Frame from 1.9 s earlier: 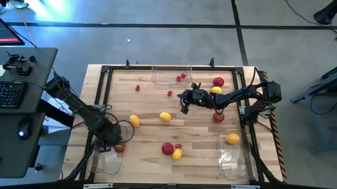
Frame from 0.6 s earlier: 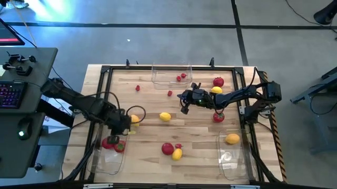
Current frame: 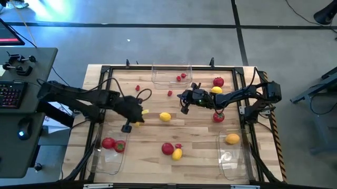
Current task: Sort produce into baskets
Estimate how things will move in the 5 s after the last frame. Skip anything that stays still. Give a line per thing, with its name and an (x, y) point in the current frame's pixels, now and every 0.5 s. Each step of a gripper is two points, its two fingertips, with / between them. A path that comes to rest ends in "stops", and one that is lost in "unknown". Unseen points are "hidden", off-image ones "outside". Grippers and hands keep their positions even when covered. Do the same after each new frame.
robot's left gripper: (144, 122)/(144, 122) (154, 110)/(154, 110) (156, 97)/(156, 97) (153, 95)/(153, 95) (147, 113)/(147, 113) (142, 117)/(140, 124) (139, 117)/(135, 125) (139, 115)/(134, 122) (139, 112)/(134, 119) (141, 113)/(139, 119) (127, 106)/(127, 107)
robot's right gripper: (177, 96)/(177, 96) (177, 96)/(177, 96) (178, 96)/(178, 96) (178, 96)/(178, 96) (178, 96)/(178, 96) (178, 96)/(178, 96) (178, 97)/(178, 97) (178, 97)/(178, 97) (178, 97)/(178, 97) (178, 97)/(178, 97) (175, 103)/(175, 103)

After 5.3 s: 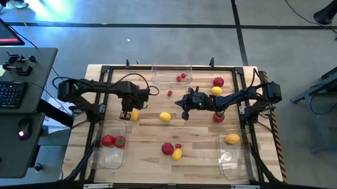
orange mango: (134, 114) (135, 114) (136, 114) (137, 114) (137, 114) (137, 113) (136, 111) stops
robot's left gripper: (128, 110)/(128, 110) (138, 109)/(138, 109) (152, 101)/(152, 101) (147, 97)/(147, 97) (140, 91)/(140, 91) stops
robot's right gripper: (175, 103)/(175, 103) (175, 103)/(175, 103) (175, 104)/(175, 103) (164, 109)/(167, 101) (141, 113)/(147, 104) (134, 116)/(140, 108) (136, 116)/(142, 108) (138, 114)/(141, 107) (145, 113)/(147, 108) (143, 113)/(145, 108) (136, 114)/(137, 103)

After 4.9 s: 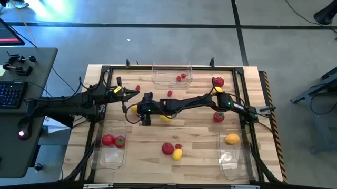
orange mango: (136, 109) (136, 109) (137, 110) (137, 109) hidden hidden (206, 125) (226, 139) (231, 141) (232, 145) (232, 147)
robot's right gripper: (138, 115)/(139, 104) (136, 114)/(136, 103) (136, 114)/(137, 104) (140, 113)/(140, 106) (157, 106)/(158, 99) (181, 110)/(184, 103) (206, 128)/(209, 121) (225, 144)/(230, 138) (231, 145)/(236, 140) (230, 148)/(235, 143) (230, 150)/(235, 145)

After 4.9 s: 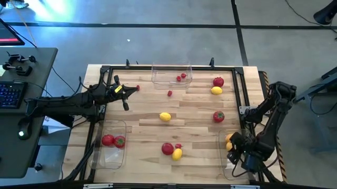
orange mango: (232, 147) (233, 146) (235, 149) (234, 153) stops
robot's left gripper: (138, 88)/(138, 88) (138, 88)/(138, 88) (138, 88)/(138, 88) (138, 88)/(138, 88) (138, 88)/(138, 88) (138, 88)/(138, 88) (138, 88)/(138, 88) (138, 88)/(138, 88) (141, 89)/(141, 89) (143, 94)/(143, 94) (143, 95)/(143, 95)
robot's right gripper: (230, 151)/(235, 146) (231, 149)/(237, 144) (231, 151)/(238, 143) (227, 140)/(233, 133) (219, 122)/(221, 119) (210, 105)/(210, 105) (187, 104)/(187, 104) (183, 95)/(183, 95) (182, 94)/(182, 94) (182, 95)/(182, 95) (179, 99)/(180, 97)

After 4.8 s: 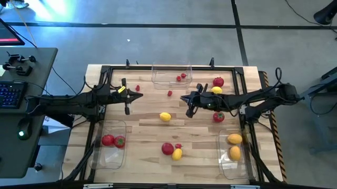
robot's right gripper: (181, 97)/(181, 97) (175, 98)/(178, 93) (176, 96)/(179, 92) (174, 100)/(176, 94) (174, 98)/(176, 95) (175, 97)/(175, 95) (176, 97)/(176, 96) (174, 117)/(177, 110) (167, 120)/(170, 110) (163, 120)/(165, 111) (164, 120)/(166, 111)

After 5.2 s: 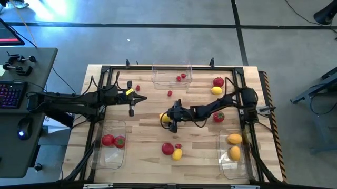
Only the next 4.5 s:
dark red round fruit: (167, 149) (167, 149) (167, 149) (167, 146) (167, 143) (167, 142) (168, 141) (168, 140) (168, 139) (168, 132)
robot's right gripper: (164, 122)/(166, 113) (164, 122)/(166, 113) (170, 144)/(169, 134) (168, 150)/(167, 140) (167, 143)/(167, 134) (173, 135)/(175, 126) (169, 142)/(171, 133) (167, 146)/(168, 135) (168, 143)/(169, 134) (168, 135)/(169, 127)

